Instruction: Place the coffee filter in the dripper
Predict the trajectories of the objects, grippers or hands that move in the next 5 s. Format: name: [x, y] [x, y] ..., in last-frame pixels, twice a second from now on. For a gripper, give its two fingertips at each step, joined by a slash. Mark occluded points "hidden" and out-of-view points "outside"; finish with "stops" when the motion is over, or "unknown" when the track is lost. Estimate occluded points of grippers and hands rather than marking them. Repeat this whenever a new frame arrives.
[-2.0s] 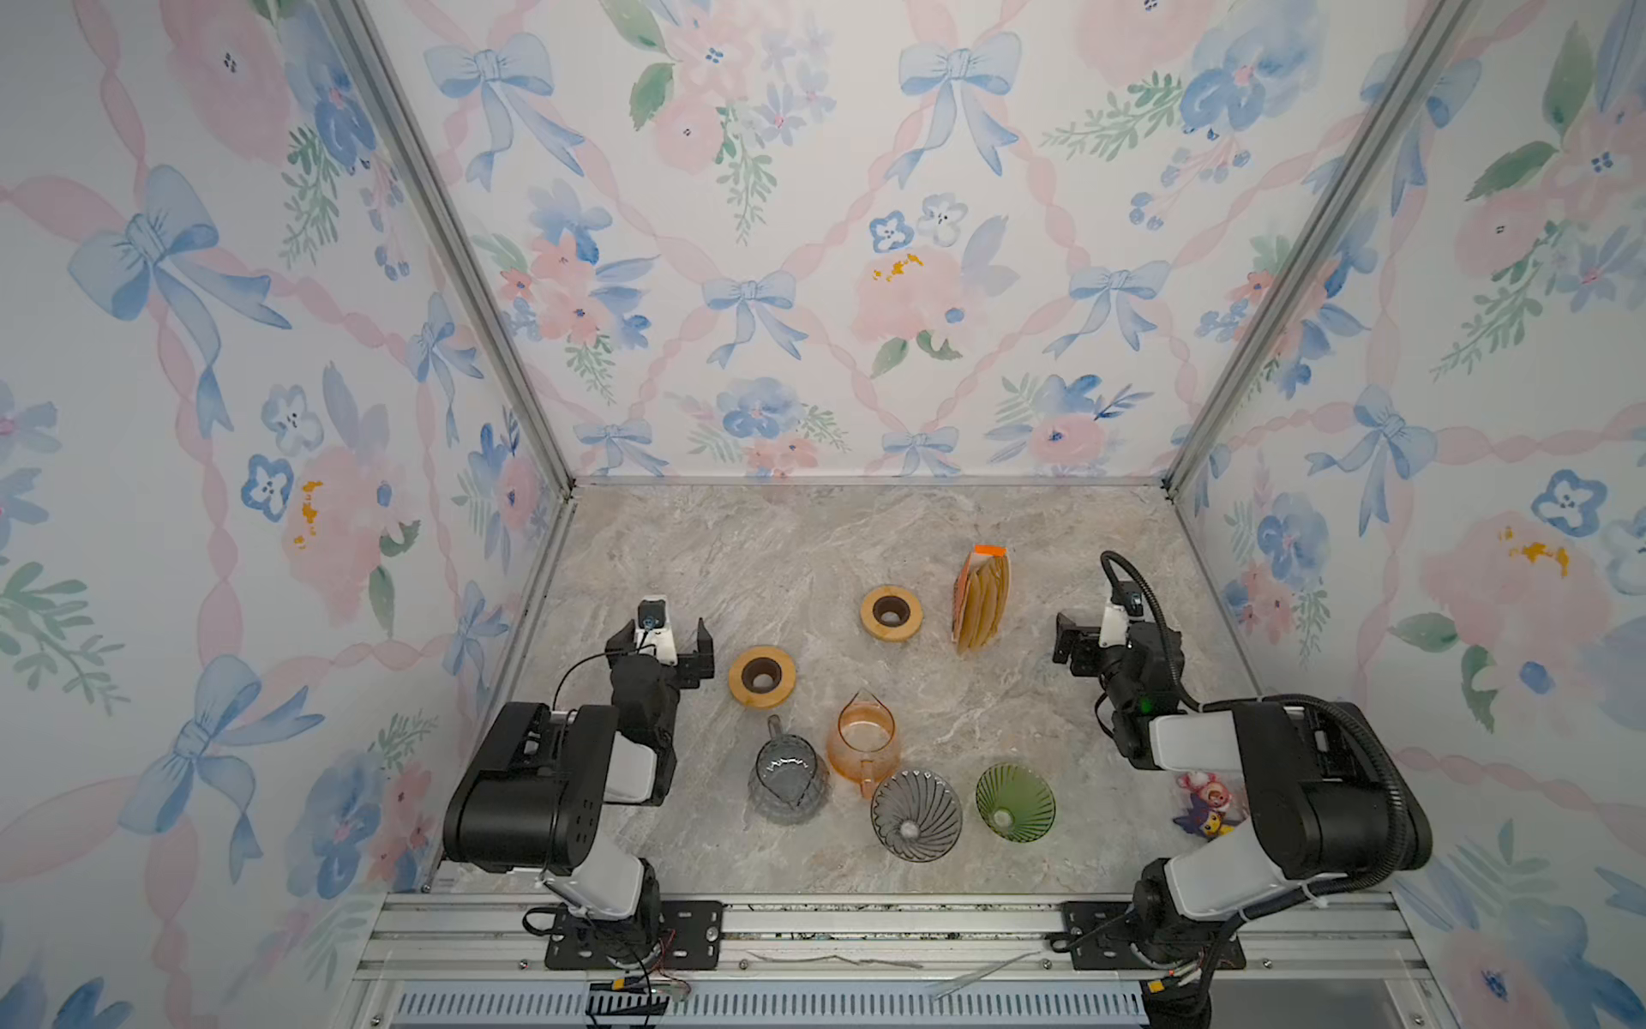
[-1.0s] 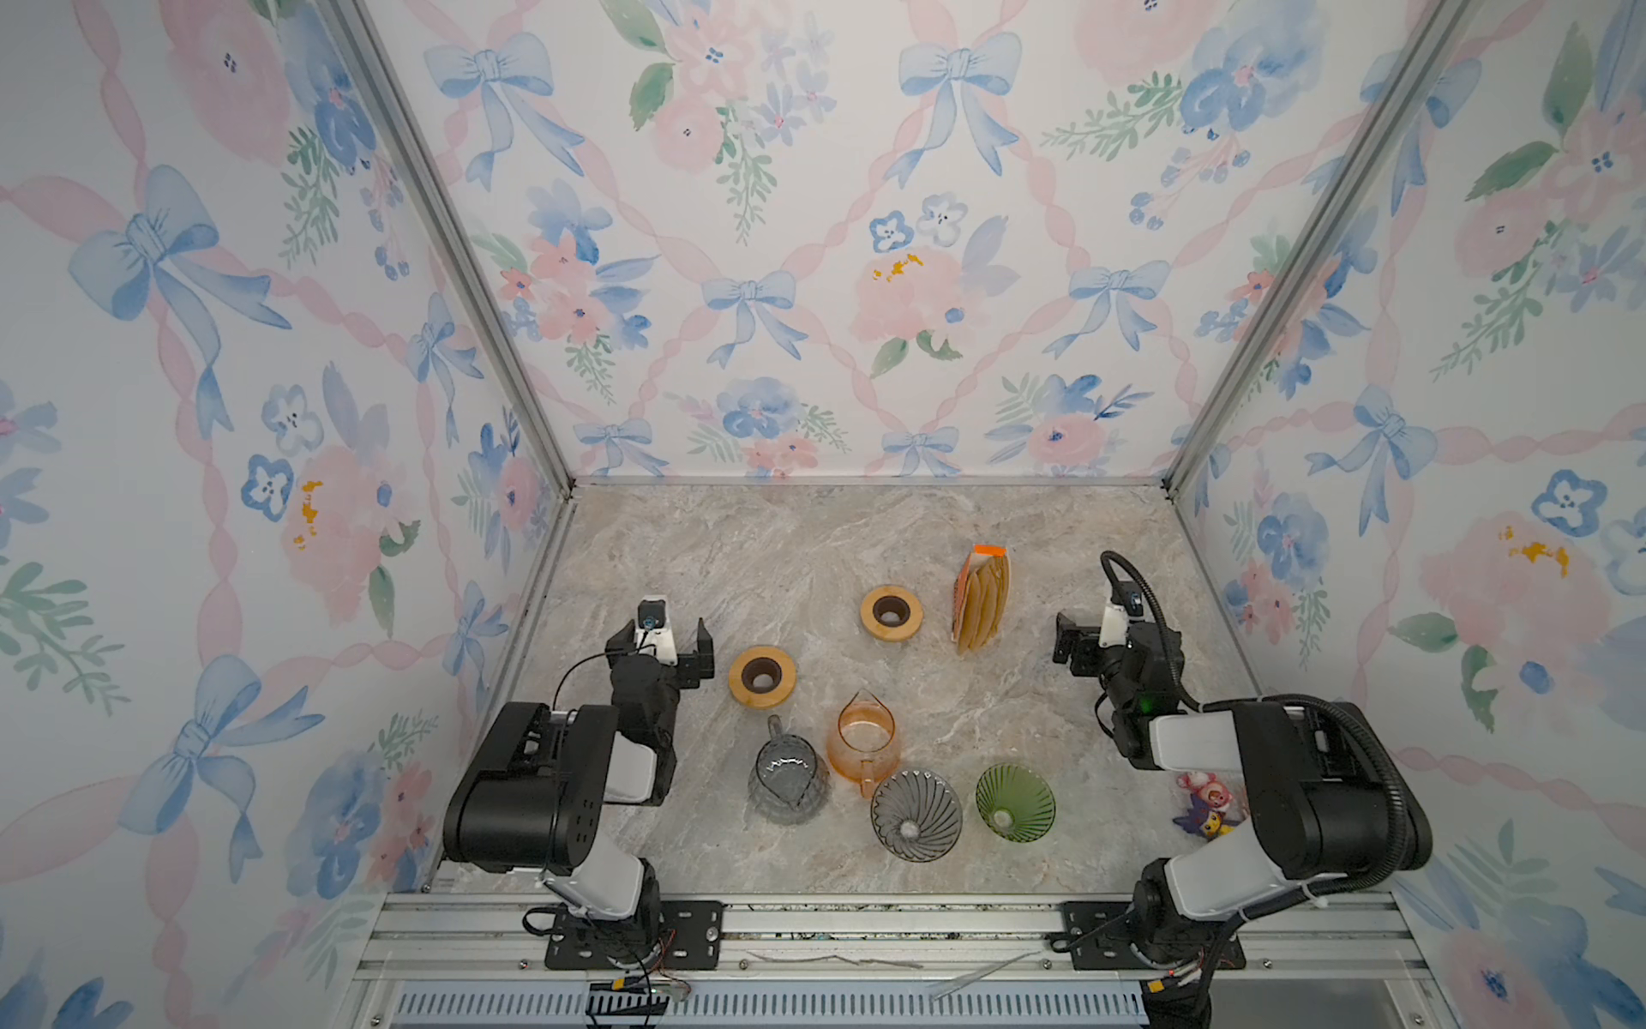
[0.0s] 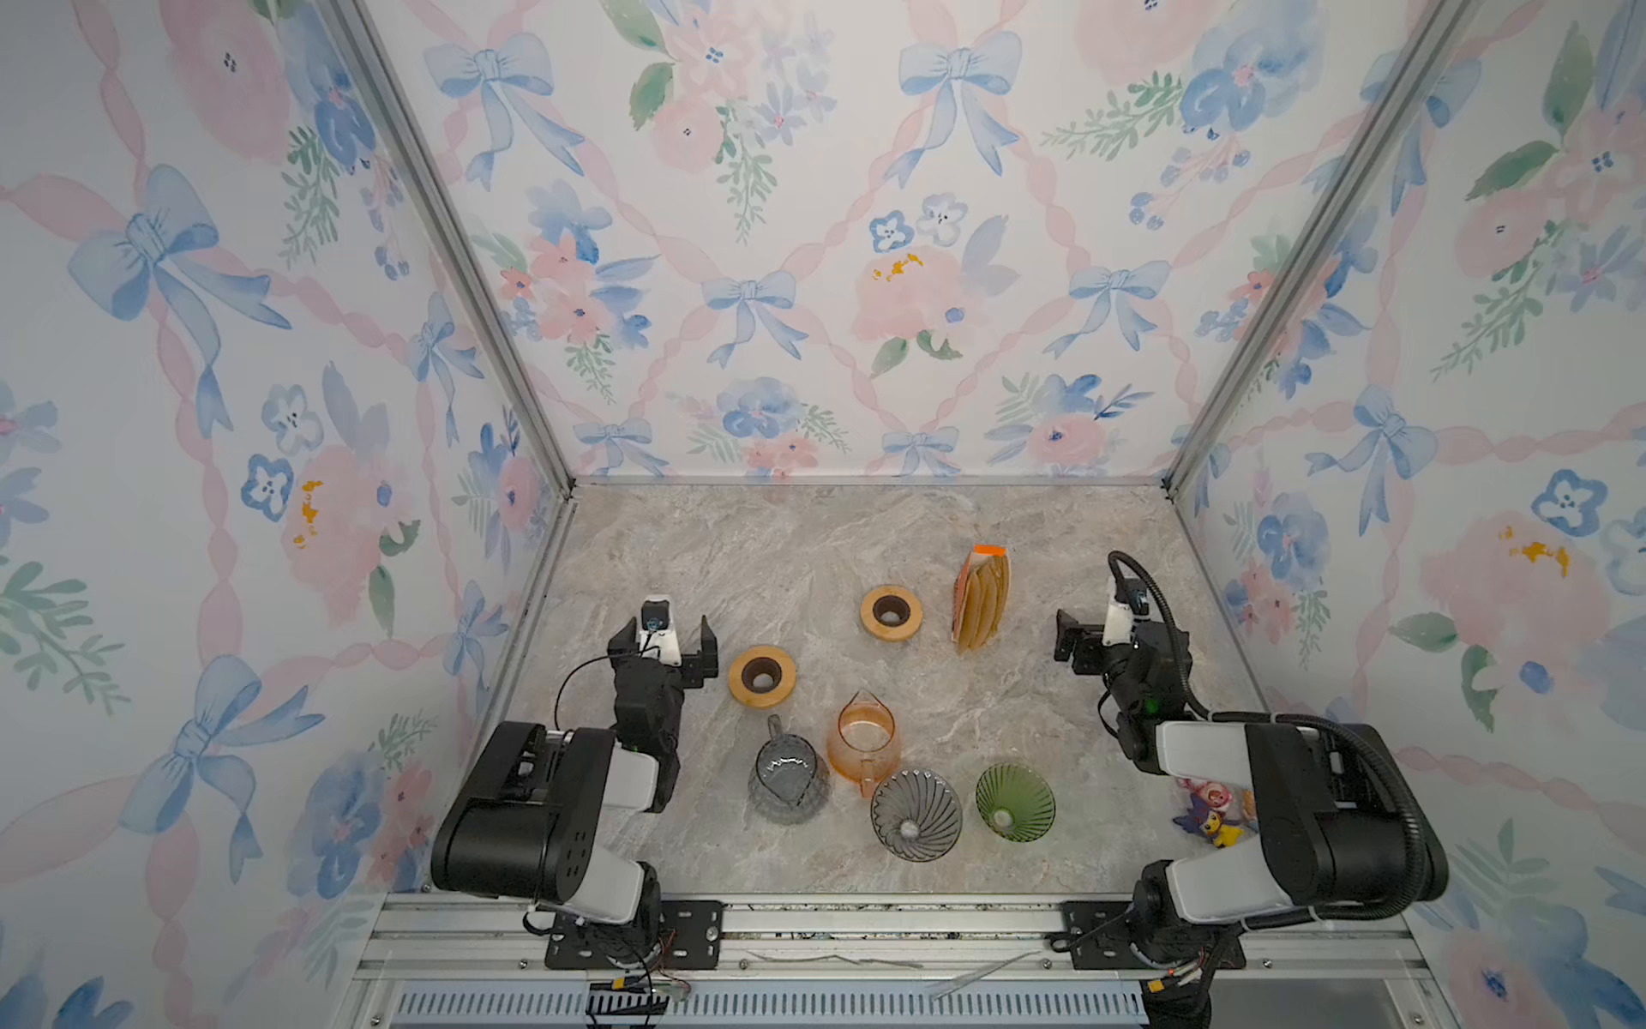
orange glass carafe: [864, 741] [864, 741] [864, 741] [864, 741] [864, 741] [864, 741] [864, 741] [864, 741] [882, 727] [917, 714] [950, 723]
robot's left gripper: [639, 620]/[706, 621] [661, 581]/[730, 575] [715, 603]/[785, 609] [747, 626]/[809, 644] [760, 633]/[819, 661] [748, 659]/[806, 694] stops
robot's right gripper: [1060, 614]/[1120, 615] [1072, 575]/[1137, 579] [1090, 568]/[1152, 584] [983, 669]/[1042, 661] [922, 712]/[961, 704] [886, 723]/[917, 718] [874, 724]/[898, 719] [879, 725]/[894, 722] [899, 702]/[912, 701] [947, 694]/[961, 694] [982, 707]/[995, 706]

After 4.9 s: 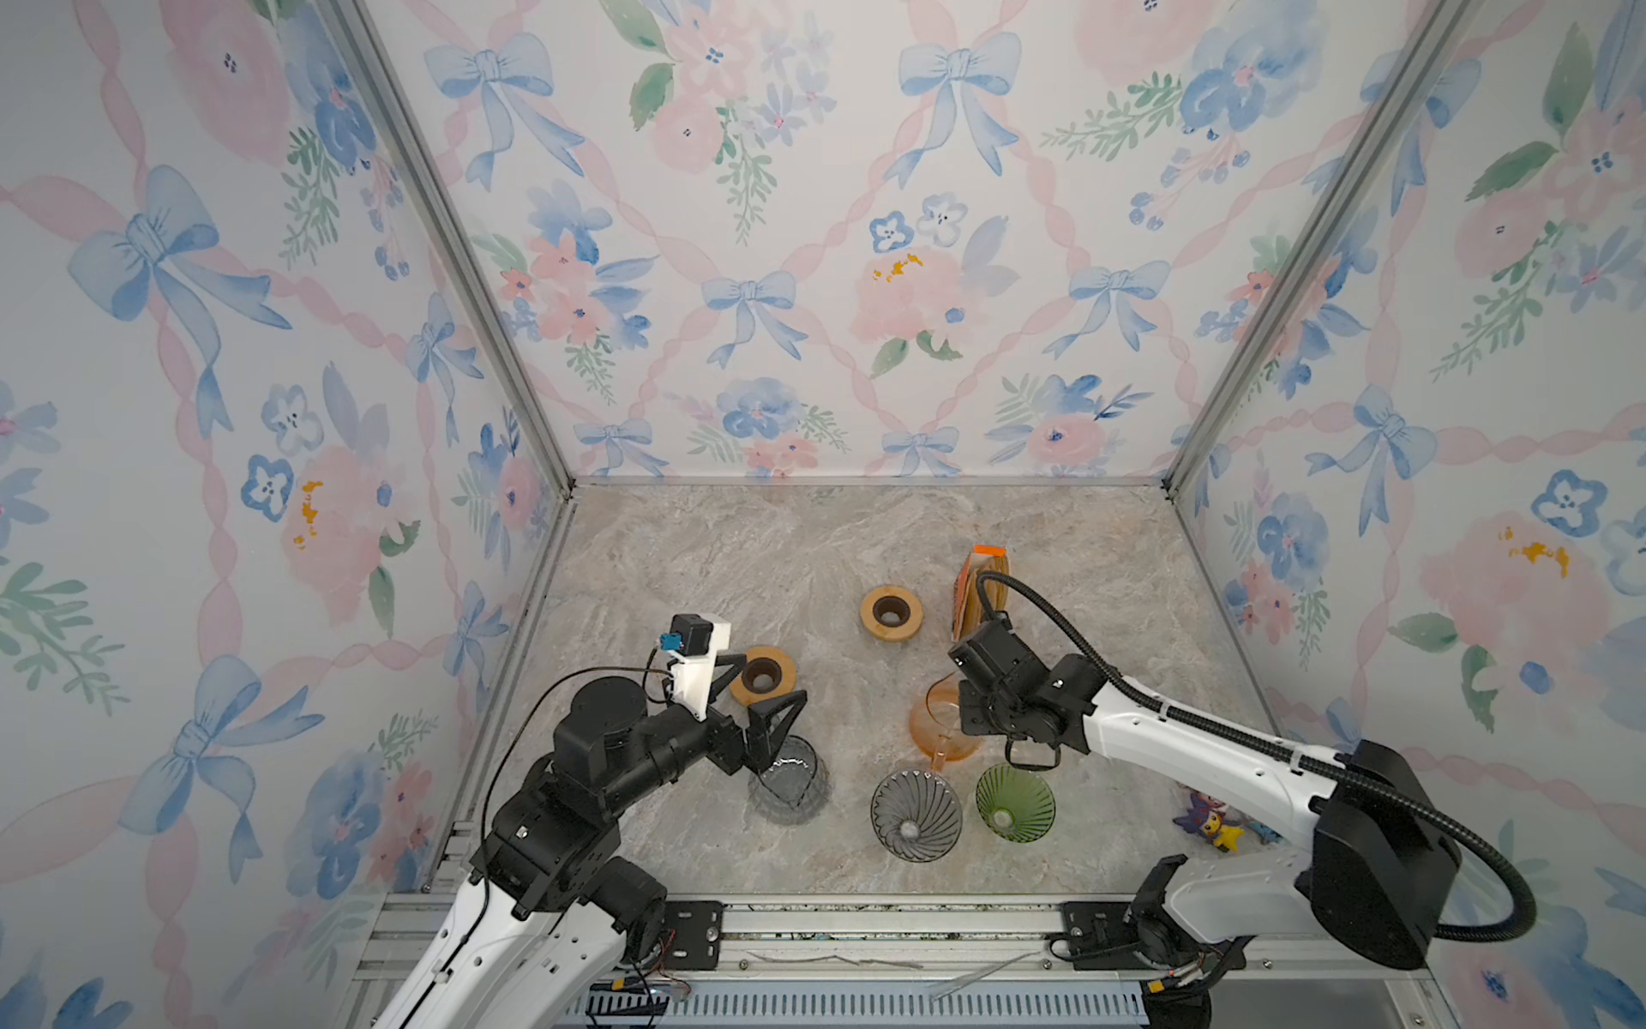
orange glass carafe: [944, 720] [975, 736] stops
robot's left gripper: [749, 660]/[805, 695] [749, 661]/[806, 695] [751, 662]/[808, 696] [757, 664]/[814, 695] [757, 664]/[814, 695] [770, 672]/[830, 691] [820, 620]/[878, 625] [835, 606]/[887, 602] [842, 614]/[887, 606] [850, 616]/[888, 607] [859, 622]/[891, 612]
robot's right gripper: [975, 703]/[989, 703] [1007, 718]/[1021, 718] [1009, 719]/[1026, 720] [1021, 726]/[1044, 726] [1029, 731]/[1054, 731] [1012, 736]/[1038, 734] [1008, 748]/[1034, 745] [1007, 746]/[1047, 739] [1011, 743]/[1066, 734] stops

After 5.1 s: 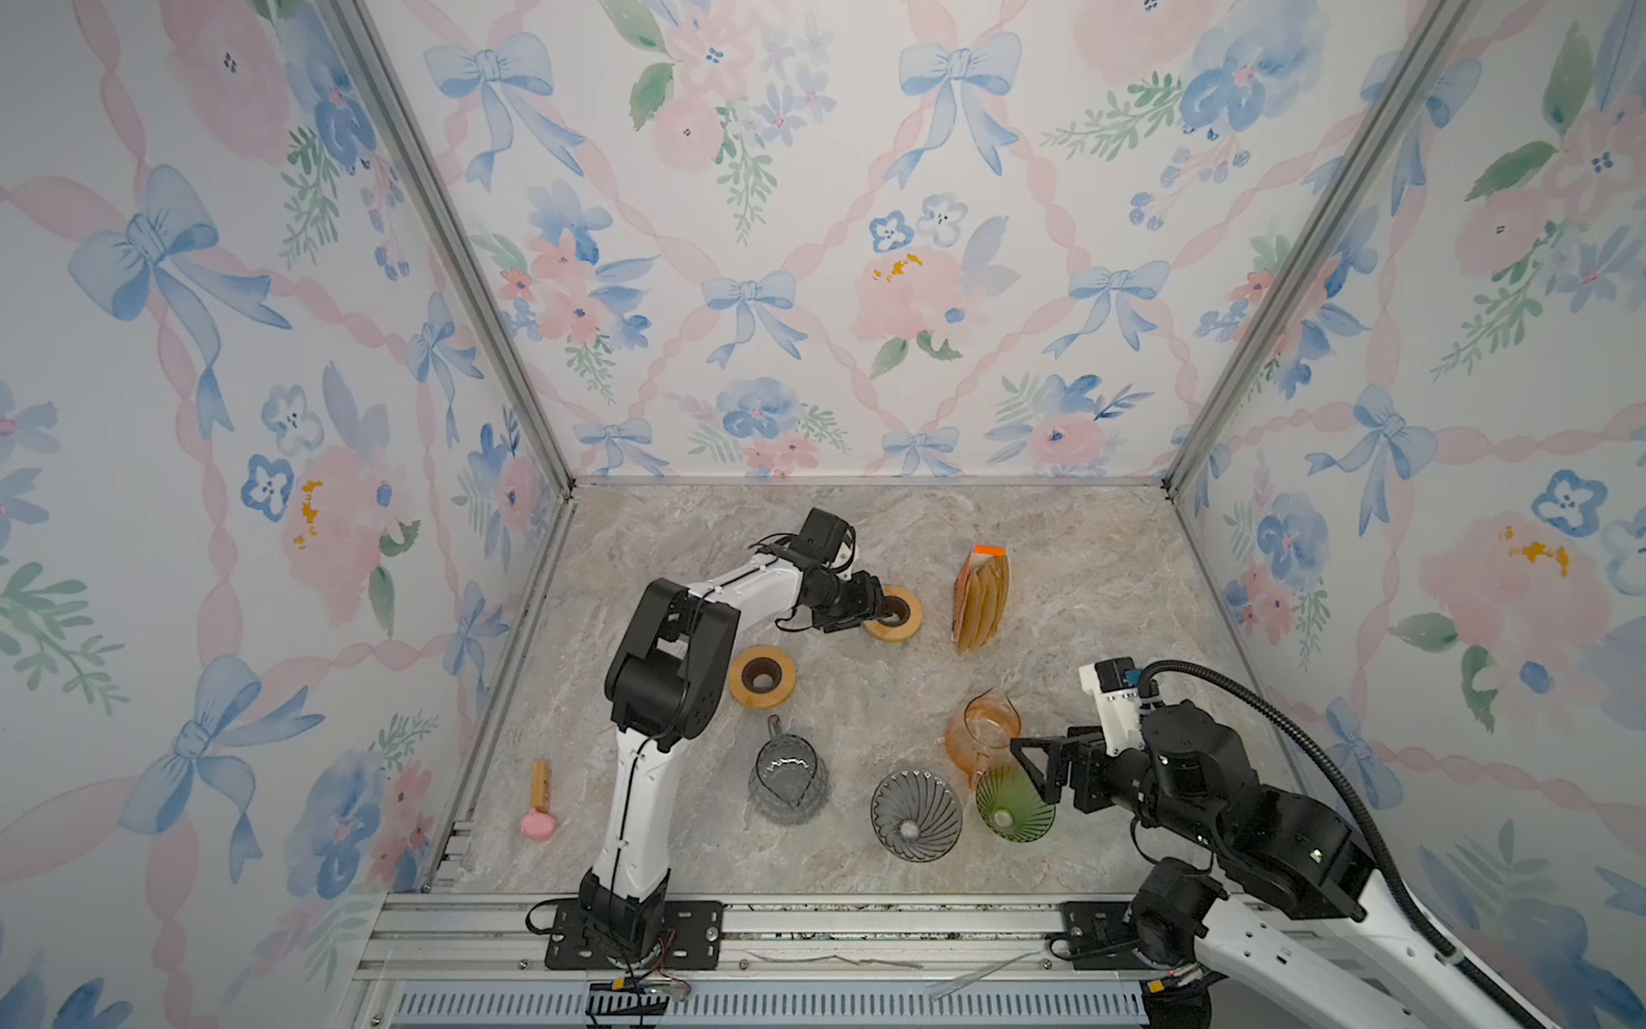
wooden ring holder: [890, 612] [892, 612] [895, 612] [901, 610] [911, 605] [908, 601] [882, 601] [855, 606] stops
robot's left gripper: [861, 622]/[892, 612] [866, 621]/[894, 611] [870, 617]/[894, 607] [878, 606]/[895, 599] [884, 602]/[894, 598] [892, 590]/[899, 587] [872, 585]/[879, 584] [844, 595]/[852, 596] [841, 600]/[848, 602] stops

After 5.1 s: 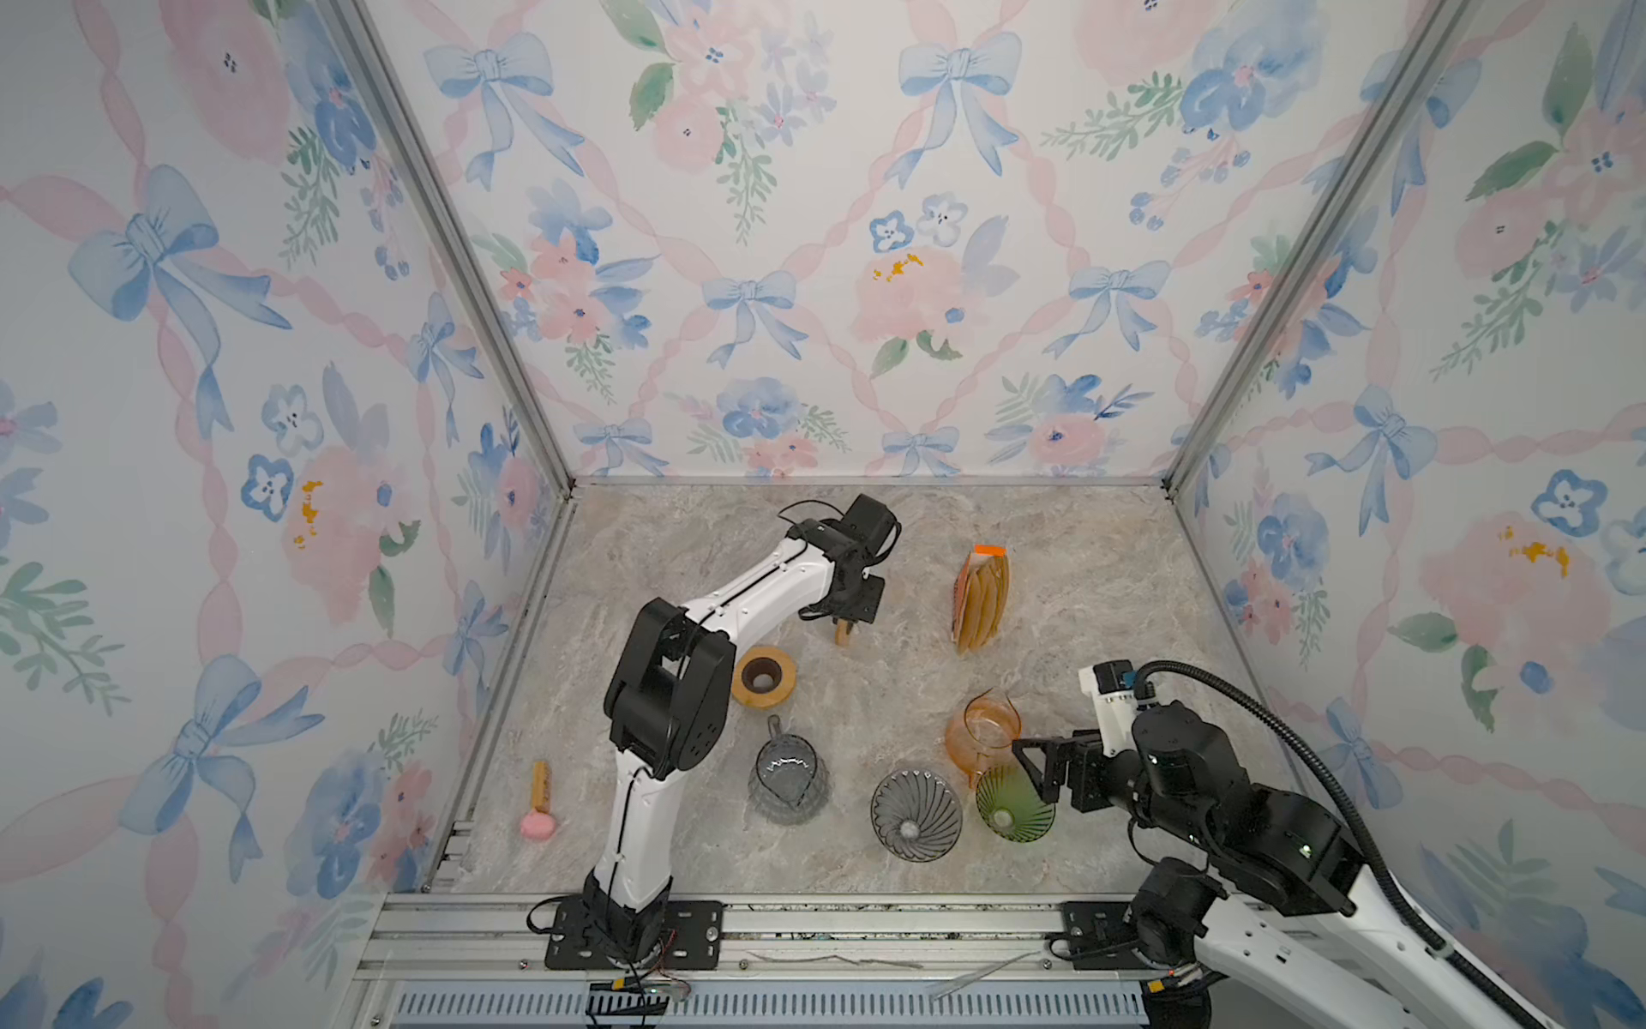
wooden ring holder: [846, 612] [865, 605] [895, 600] [918, 607] [937, 615] [958, 628] [962, 633] [975, 643] [1003, 664] [1001, 694] [997, 707]
robot's left gripper: [846, 606]/[855, 609] [864, 593]/[872, 595] [882, 602]/[890, 602] [897, 604]/[903, 603] [911, 613]/[914, 611] [933, 629]/[936, 626] [937, 633]/[939, 630] [899, 645]/[918, 626] [842, 655]/[881, 659] [795, 663]/[840, 697] [790, 666]/[836, 704]
robot's right gripper: [1013, 746]/[1070, 737] [1005, 742]/[1060, 736] [999, 708]/[1030, 719] [992, 667]/[1001, 683] [990, 628]/[986, 644] [993, 621]/[987, 631] [990, 630]/[988, 635] [1005, 639]/[1004, 642] [1032, 661]/[1033, 665] [1029, 689]/[1032, 694] [1021, 706]/[1024, 711]

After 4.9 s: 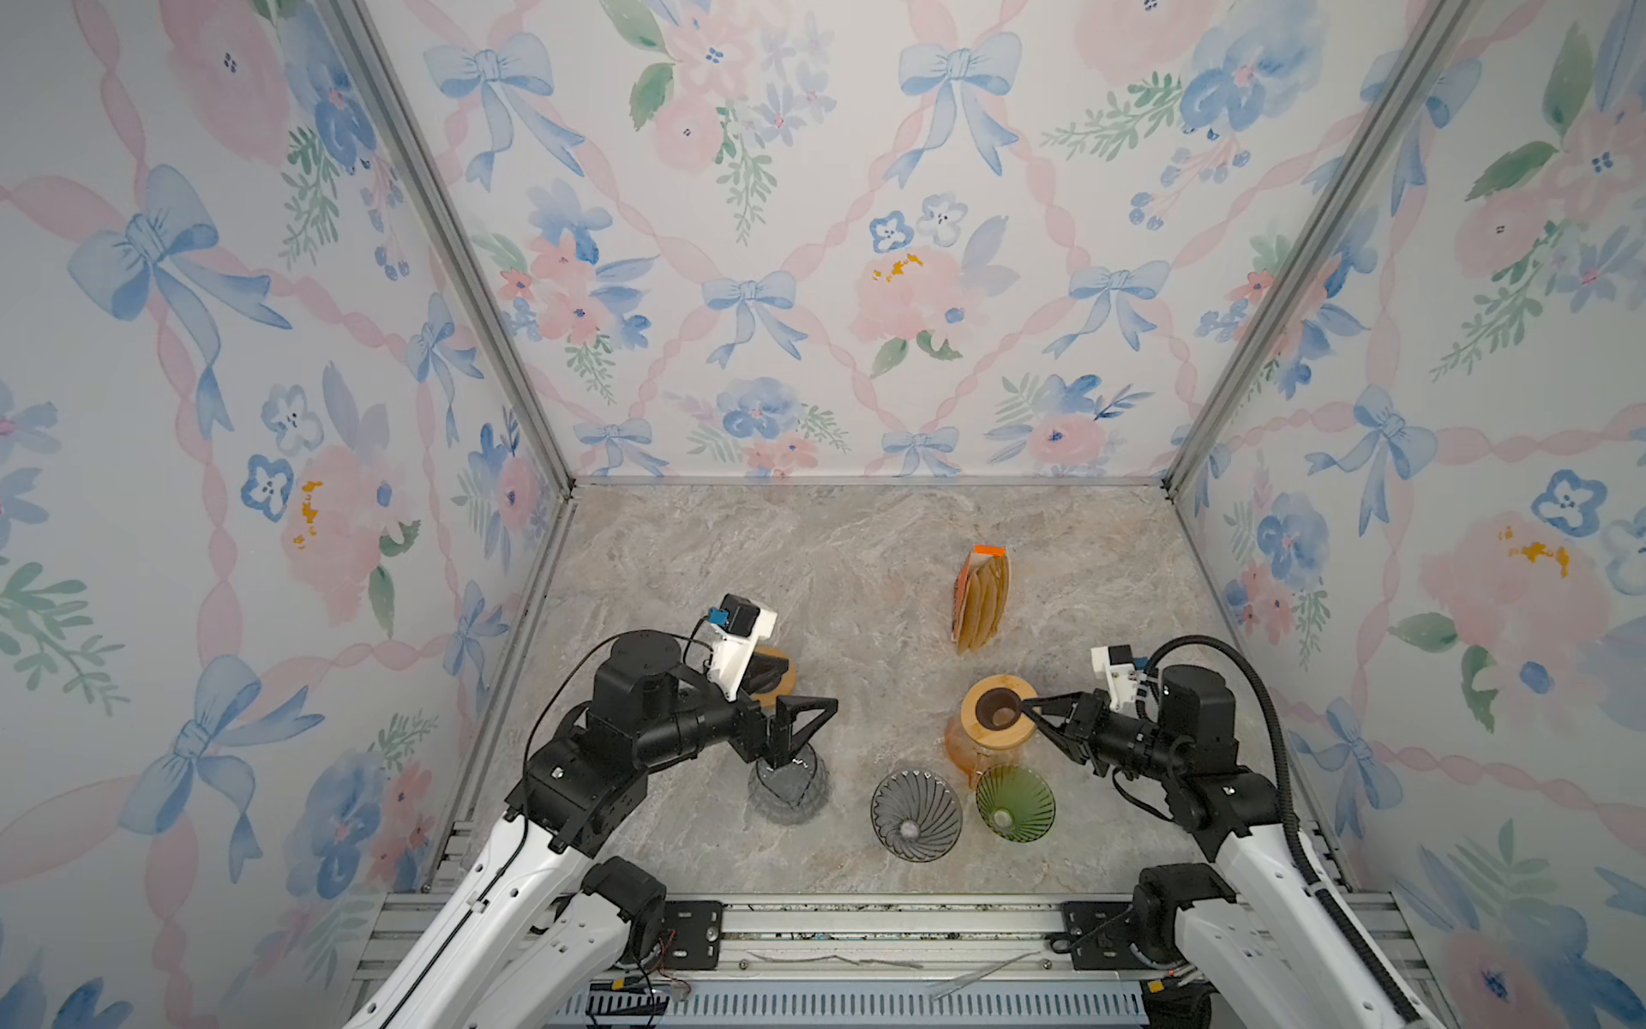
robot's left gripper: [789, 666]/[835, 705] [790, 666]/[836, 705] [790, 667]/[837, 705] [792, 677]/[838, 712] [792, 677]/[838, 712] [792, 679]/[838, 712] [821, 704]/[869, 735] [863, 713]/[917, 740] [887, 717]/[941, 747] [899, 726]/[953, 761] [902, 728]/[956, 765]
robot's right gripper: [1022, 706]/[1025, 711] [1019, 706]/[1022, 711] [1018, 705]/[1022, 712] [1021, 712]/[1029, 723] [1024, 715]/[1038, 727] [1007, 728]/[1038, 736] [1025, 754]/[1063, 761] [1028, 772]/[1064, 780] [1023, 777]/[1057, 784] [1022, 789]/[1046, 795] [1016, 792]/[1035, 796]

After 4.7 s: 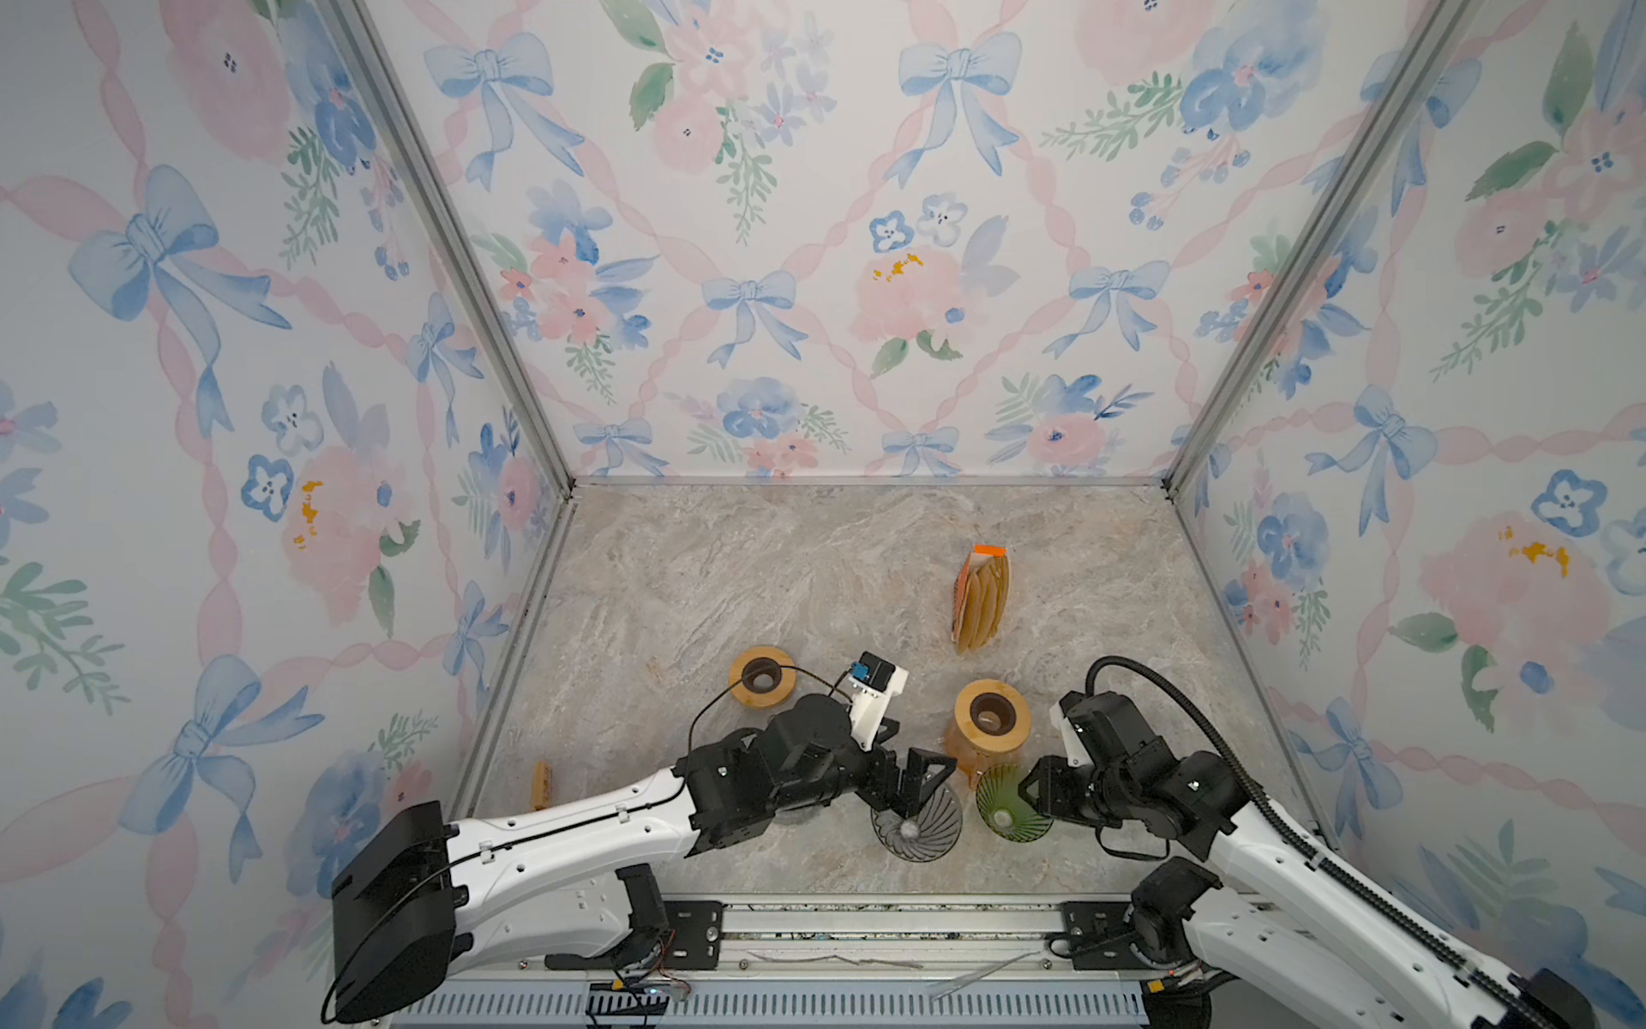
green ribbed glass dripper: [1016, 803] [1013, 803] [1011, 799] [1014, 779] [1016, 759] [1016, 735] [1005, 697] stops
robot's right gripper: [1019, 791]/[1042, 796] [1018, 796]/[1035, 799] [1022, 801]/[1030, 802] [1039, 802]/[1045, 803] [1051, 795]/[1057, 797] [1035, 731]/[1041, 732] [1021, 699]/[1027, 700] stops

